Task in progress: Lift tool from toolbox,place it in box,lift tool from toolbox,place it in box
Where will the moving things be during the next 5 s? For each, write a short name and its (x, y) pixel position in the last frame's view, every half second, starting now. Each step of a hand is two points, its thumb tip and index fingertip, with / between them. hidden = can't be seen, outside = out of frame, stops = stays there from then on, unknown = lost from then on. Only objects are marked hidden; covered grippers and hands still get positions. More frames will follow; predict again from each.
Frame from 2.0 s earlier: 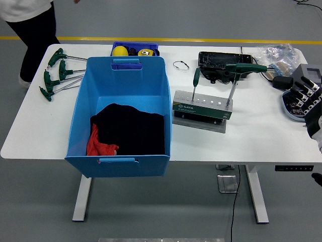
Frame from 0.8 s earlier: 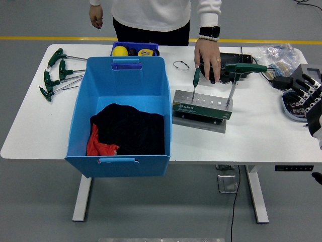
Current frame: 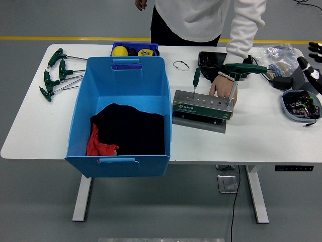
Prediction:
large green T-handle hex key: (241, 78) (241, 78) (241, 78) (241, 79) (242, 79) (241, 79) (239, 79) (236, 77) (239, 64) (243, 39) (223, 15)
small green T-handle hex key: (196, 84) (196, 84) (196, 84) (196, 84) (196, 84) (196, 84) (194, 85) (191, 84) stops
white and black robot hand: (299, 58)/(308, 43) (254, 69)/(274, 19) (219, 75)/(232, 41) (222, 87)/(226, 64) (230, 89)/(242, 69) (227, 87)/(241, 72) (223, 86)/(238, 73) (221, 81)/(236, 70) (227, 67)/(240, 58) (230, 41)/(247, 34) (213, 16)/(226, 11)
human hand on the left: (146, 6)/(142, 11) (152, 8)/(149, 12) (154, 6)/(151, 11) (154, 6)/(151, 11) (154, 7)/(151, 11) (154, 8)/(151, 13) (154, 9)/(150, 13) (155, 10)/(151, 15) stops
human hand on the right: (210, 97)/(220, 107) (211, 97)/(220, 108) (212, 97)/(220, 108) (212, 97)/(220, 108) (212, 97)/(221, 108) (212, 97)/(220, 108) (211, 98)/(220, 108) (209, 97)/(218, 107) (208, 95)/(216, 105) (202, 92)/(211, 99) (184, 91)/(192, 99)

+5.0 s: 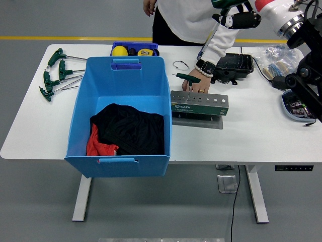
large green T-handle hex key: (223, 15) (160, 34) (137, 89) (130, 118) (110, 143) stops
small green T-handle hex key: (189, 85) (191, 84) hidden hidden hidden hidden (191, 84) (192, 85) (196, 87) (199, 87) (199, 88)
grey and green metal tool rack: (199, 109) (199, 109) (199, 109) (199, 109) (199, 109) (199, 109) (199, 109) (199, 109) (203, 111) (207, 111) (207, 112)
white and black robot hand: (213, 16)/(226, 11) (149, 40)/(162, 33) (129, 95)/(141, 84) (131, 118)/(123, 97) (132, 114)/(115, 87) (151, 102)/(144, 76) (172, 98)/(173, 78) (179, 103)/(181, 84) (191, 108)/(192, 90) (197, 106)/(197, 90) (194, 109)/(196, 92)
human hand on the right: (184, 91)/(192, 99) (184, 91)/(193, 99) (184, 91)/(193, 99) (185, 91)/(193, 99) (185, 91)/(193, 99) (185, 91)/(193, 99) (185, 91)/(193, 99) (185, 91)/(194, 99) (188, 94)/(196, 101) (192, 93)/(199, 101) (191, 95)/(199, 102)

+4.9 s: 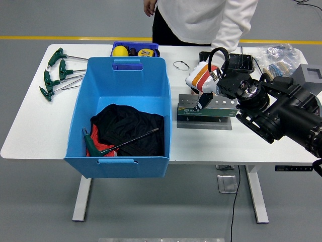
small green T-handle hex key: (199, 88) (200, 88) (203, 89) (205, 87) (205, 80) (205, 71) (203, 56) (173, 40) (136, 55) (132, 72) (140, 111)
grey and green metal tool rack: (207, 111) (209, 114) (211, 116) (213, 117) (213, 117) (213, 117) (213, 117) (209, 113) stops
white and black robot hand: (194, 109)/(196, 92) (195, 108)/(198, 92) (196, 108)/(201, 91) (196, 104)/(202, 88) (195, 96)/(201, 80) (193, 88)/(200, 72) (188, 75)/(197, 58) (155, 60)/(164, 42) (118, 77)/(126, 58) (113, 89)/(121, 70) (110, 98)/(119, 78)
human hand on the left: (154, 12)/(150, 17) (153, 12)/(149, 17) (153, 12)/(149, 17) (153, 12)/(149, 17) (154, 12)/(150, 17) (153, 12)/(149, 17) (154, 13)/(150, 18) (153, 11)/(148, 16) (134, 14)/(130, 20) (107, 14)/(105, 20) outside
human hand on the right: (191, 94)/(199, 101) (191, 97)/(200, 103) (196, 98)/(205, 104) (200, 99)/(210, 105) (203, 99)/(212, 105) (203, 99)/(210, 104) (202, 98)/(209, 103) (200, 94)/(205, 99) (204, 47)/(210, 55) (170, 19)/(175, 21) (128, 21)/(133, 21)

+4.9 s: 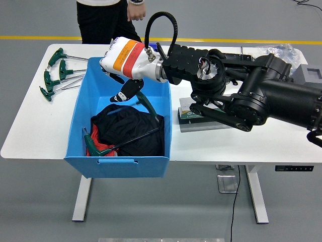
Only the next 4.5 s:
small green T-handle hex key: (139, 106) (143, 131) (146, 146) stops
white and black robot hand: (110, 100)/(123, 83) (110, 89)/(102, 60) (140, 71)/(125, 35) (222, 41)/(217, 15) (278, 22)/(276, 10) outside outside outside outside (319, 102)/(321, 94)

